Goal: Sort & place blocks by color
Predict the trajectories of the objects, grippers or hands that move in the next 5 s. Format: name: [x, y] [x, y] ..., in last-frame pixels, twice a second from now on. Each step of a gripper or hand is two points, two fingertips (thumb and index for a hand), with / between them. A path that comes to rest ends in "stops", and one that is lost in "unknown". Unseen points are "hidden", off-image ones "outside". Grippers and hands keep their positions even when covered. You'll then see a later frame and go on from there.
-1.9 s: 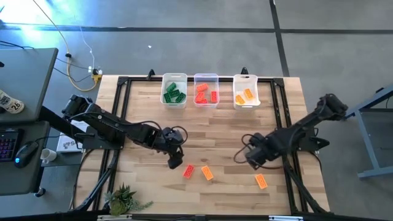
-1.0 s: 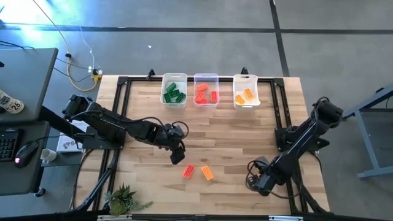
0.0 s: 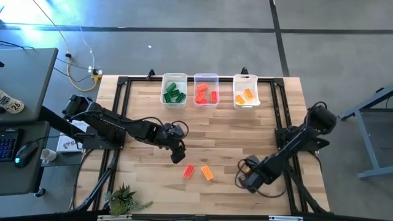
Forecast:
robot's left gripper: [182, 141]/[185, 149] [181, 142]/[186, 149] [181, 142]/[185, 149] [181, 142]/[185, 150] [180, 148]/[184, 156] [179, 150]/[183, 159] [179, 149]/[183, 158] [180, 152]/[184, 160] [186, 149]/[189, 158] [189, 148]/[192, 157] [188, 141]/[192, 150]
robot's right gripper: [251, 178]/[255, 177] [237, 146]/[240, 143] [238, 104]/[242, 102] [242, 92]/[246, 90] [244, 96]/[248, 95] [242, 98]/[249, 96] [242, 97]/[250, 95] [237, 99]/[245, 96] [233, 104]/[241, 100] stops

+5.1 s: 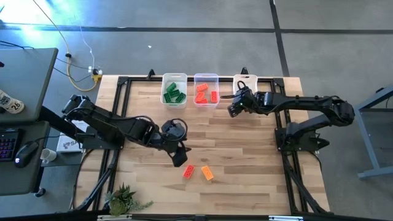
robot's left gripper: [187, 140]/[191, 149] [193, 140]/[197, 149] [199, 148]/[205, 156] [192, 156]/[199, 163] [189, 163]/[196, 169] [188, 164]/[195, 171] [185, 167]/[192, 173] [187, 169]/[190, 173] [188, 164]/[191, 168] [193, 139]/[195, 142] [202, 108]/[205, 112]
robot's right gripper: [234, 104]/[241, 100] [237, 106]/[245, 102] [240, 107]/[247, 102] [240, 107]/[248, 102] [241, 107]/[249, 103] [241, 108]/[249, 104] [241, 108]/[249, 104] [241, 108]/[250, 104] [239, 112]/[246, 108] [236, 116]/[244, 112] [234, 122]/[242, 118]

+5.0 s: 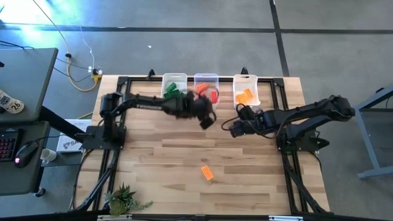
robot's left gripper: [202, 108]/[205, 112] [200, 88]/[203, 91] [200, 87]/[204, 90] [203, 87]/[206, 91] [203, 90]/[206, 94] [187, 96]/[190, 102] [170, 111]/[173, 116] [158, 119]/[162, 124] stops
robot's right gripper: [234, 122]/[242, 118] [230, 128]/[237, 125] [221, 140]/[228, 136] [219, 150]/[225, 144] [220, 153]/[226, 147] [214, 154]/[218, 148] [207, 160]/[210, 152] [204, 159]/[206, 150] [202, 161]/[205, 152] [204, 170]/[209, 161] [205, 173]/[211, 166]

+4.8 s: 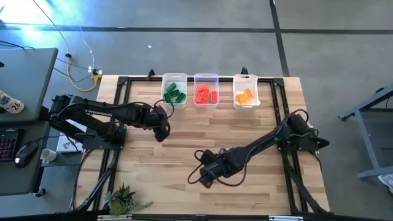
robot's left gripper: [159, 121]/[163, 126] [160, 121]/[163, 126] [160, 121]/[163, 126] [160, 121]/[163, 126] [160, 121]/[163, 126] [162, 124]/[165, 130] [167, 130]/[168, 136] [169, 128]/[170, 134] [173, 129]/[173, 134] [174, 138]/[174, 143] [168, 134]/[168, 139]
robot's right gripper: [205, 173]/[211, 165] [206, 174]/[212, 167] [205, 176]/[211, 170] [207, 174]/[210, 170] [208, 159]/[210, 156] [222, 123]/[225, 120] [241, 97]/[244, 94] [243, 93]/[246, 91] [245, 96]/[253, 89] [237, 99]/[244, 92] [233, 110]/[239, 102]

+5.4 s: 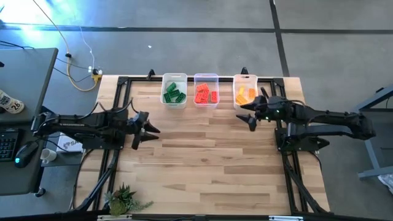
human hand: outside outside outside outside outside outside outside outside outside [0, 194]/[4, 187] [6, 176]/[14, 166]
robot's left gripper: [160, 133]/[159, 138] [156, 132]/[154, 137] [154, 129]/[152, 136] [154, 126]/[153, 132] stops
robot's right gripper: [236, 115]/[240, 107] [240, 123]/[241, 114] [242, 130]/[242, 121] [243, 130]/[242, 119] [247, 129]/[246, 117] stops

